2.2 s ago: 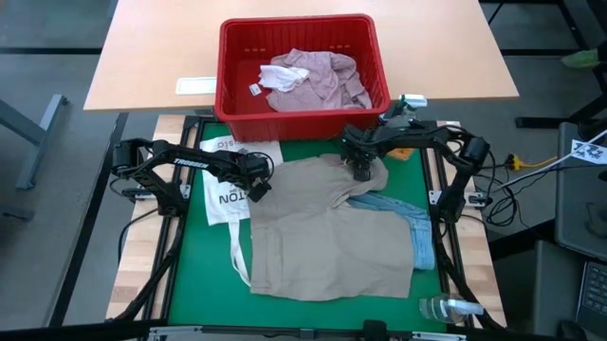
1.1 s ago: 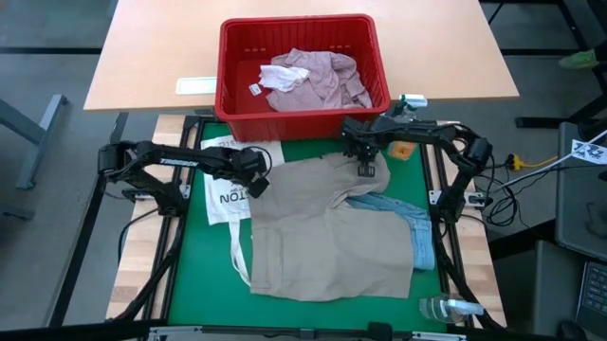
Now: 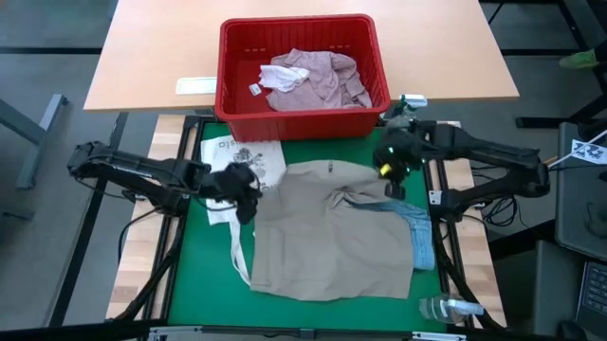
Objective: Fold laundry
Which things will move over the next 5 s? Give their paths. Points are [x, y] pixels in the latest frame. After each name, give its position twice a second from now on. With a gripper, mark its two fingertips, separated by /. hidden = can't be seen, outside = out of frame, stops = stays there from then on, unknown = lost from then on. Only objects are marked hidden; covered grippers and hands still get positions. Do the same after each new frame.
khaki shorts: [327, 234] [330, 246] [331, 255] [330, 260] [330, 261] [330, 264] [330, 264] [330, 264] [331, 264] [325, 263] [317, 261]
white Houston tote bag: [247, 184] [247, 184] [247, 184] [247, 184] [247, 184] [247, 184] [247, 184] [247, 184] [247, 184] [244, 178] [241, 170]
robot's left gripper: [263, 195]/[263, 195] [259, 247]/[259, 247] [255, 276]/[255, 276] [250, 289]/[250, 289] [247, 292]/[247, 292] [245, 290]/[246, 297] [242, 298]/[242, 303] [250, 305]/[250, 309] [270, 288]/[270, 290] [260, 286]/[260, 286] [246, 272]/[246, 272]
robot's right gripper: [379, 178]/[379, 178] [392, 229]/[392, 228] [400, 276]/[400, 276] [405, 300]/[405, 300] [404, 299]/[403, 296] [405, 291]/[403, 282] [392, 265]/[390, 256] [389, 243]/[389, 234] [396, 240]/[396, 232] [399, 239]/[399, 230] [393, 252]/[391, 243]

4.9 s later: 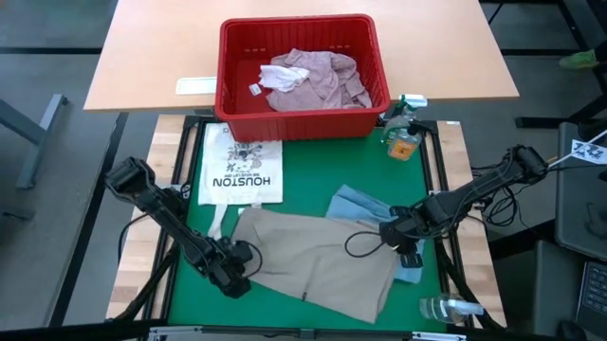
robot's left gripper: [244, 270]/[244, 270] [251, 276]/[252, 277] [255, 270]/[259, 276] stops
robot's right gripper: [395, 251]/[393, 242] [400, 259]/[395, 251] [400, 258]/[394, 250] [401, 261]/[390, 248] [397, 254]/[388, 243] [394, 250]/[391, 247] [387, 249]/[387, 249] [382, 243]/[382, 242] [388, 245]/[385, 241] [396, 252]/[388, 243] [398, 249]/[390, 241]

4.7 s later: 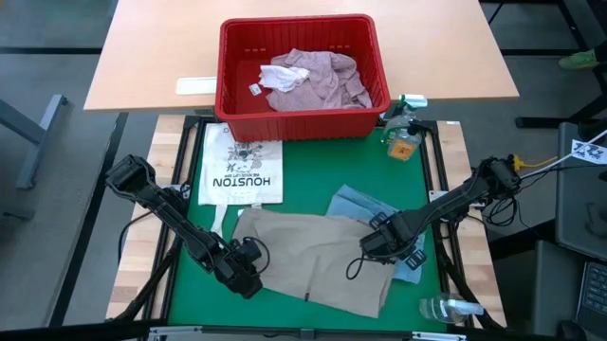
khaki shorts: [314, 260] [314, 260] [313, 260] [311, 258] [309, 257] [302, 258] [288, 258] [267, 256] [263, 253] stops
robot's left gripper: [256, 270]/[259, 276] [256, 269]/[260, 276] [256, 269]/[260, 276] [257, 268]/[260, 275] [257, 268]/[261, 275] [260, 273]/[263, 277] [253, 269]/[253, 269] [231, 272]/[231, 272] [229, 275]/[229, 275] [225, 281]/[225, 282] [232, 283]/[232, 283]
robot's right gripper: [399, 250]/[391, 242] [395, 251]/[387, 242] [390, 252]/[383, 243] [385, 247]/[384, 246] [373, 240]/[372, 240] [336, 247]/[336, 247] [297, 243]/[297, 243] [266, 223]/[266, 223] [263, 220]/[263, 219] [263, 214]/[263, 212] [265, 209]/[265, 207]

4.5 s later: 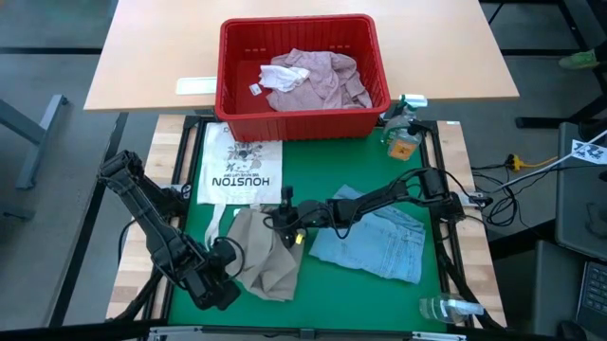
robot's left gripper: [225, 281]/[225, 282] [232, 283]/[232, 283] [258, 303]/[258, 303] [263, 301]/[266, 306] [266, 289]/[271, 295] [275, 260]/[280, 266] [276, 259]/[280, 266] [275, 259]/[280, 266] [271, 266]/[272, 267] [251, 267]/[252, 267] [215, 270]/[215, 270]
robot's right gripper: [263, 214]/[263, 212] [265, 209]/[265, 207] [265, 208]/[266, 195] [265, 209]/[266, 196] [270, 212]/[269, 199] stops

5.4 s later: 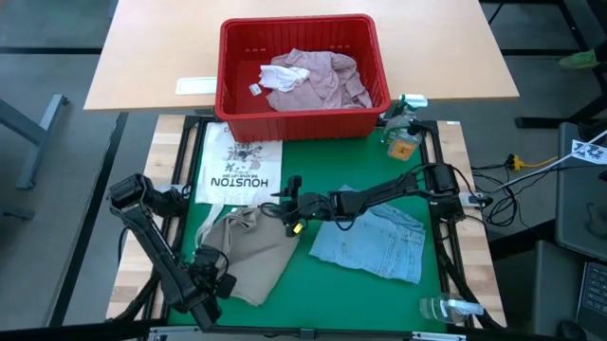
robot's left gripper: [209, 269]/[209, 269] [206, 265]/[214, 268] [215, 272]/[220, 274] [250, 252]/[254, 255] [249, 227]/[249, 227] [240, 204]/[240, 204] [227, 201]/[227, 201] [201, 253]/[204, 255] [209, 251]/[218, 258] [205, 260]/[211, 265] [200, 265]/[200, 265]
robot's right gripper: [270, 210]/[271, 196] [267, 243]/[262, 229] [283, 247]/[276, 235] [288, 248]/[282, 235] [289, 247]/[283, 235] [293, 251]/[288, 239] [294, 251]/[289, 239] [294, 251]/[289, 239] [292, 251]/[288, 239] [292, 251]/[287, 239] [285, 250]/[280, 238]

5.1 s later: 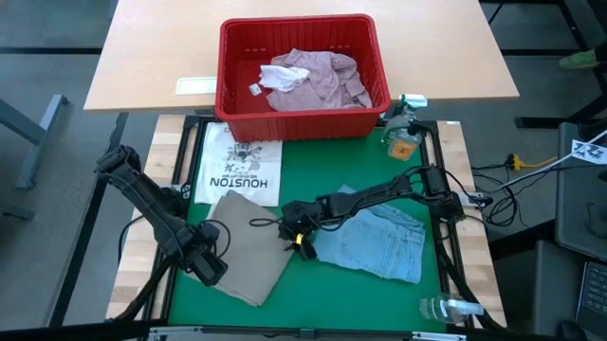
khaki shorts: [240, 249] [232, 253] [230, 254] [230, 254] [229, 255] [228, 256] [228, 257] [237, 256] [245, 256] stops
blue denim shorts: [371, 237] [371, 237] [371, 237] [371, 237] [371, 237] [371, 237] [372, 237] [375, 235] [379, 234] [382, 233] [385, 232]
robot's left gripper: [196, 263]/[196, 263] [181, 268]/[181, 268] [173, 261]/[179, 265] [221, 266]/[227, 269] [237, 294]/[241, 298] [235, 297]/[238, 299] [241, 300]/[244, 302] [250, 300]/[253, 302] [260, 305]/[263, 308] [269, 300]/[271, 302] [273, 295]/[275, 298]
robot's right gripper: [285, 251]/[280, 239] [284, 253]/[279, 240] [284, 253]/[279, 240] [280, 253]/[275, 240] [279, 249]/[276, 236] [288, 241]/[286, 228] [288, 248]/[285, 234] [284, 244]/[282, 231] [296, 236]/[293, 223] [302, 230]/[299, 217] [306, 249]/[300, 236]

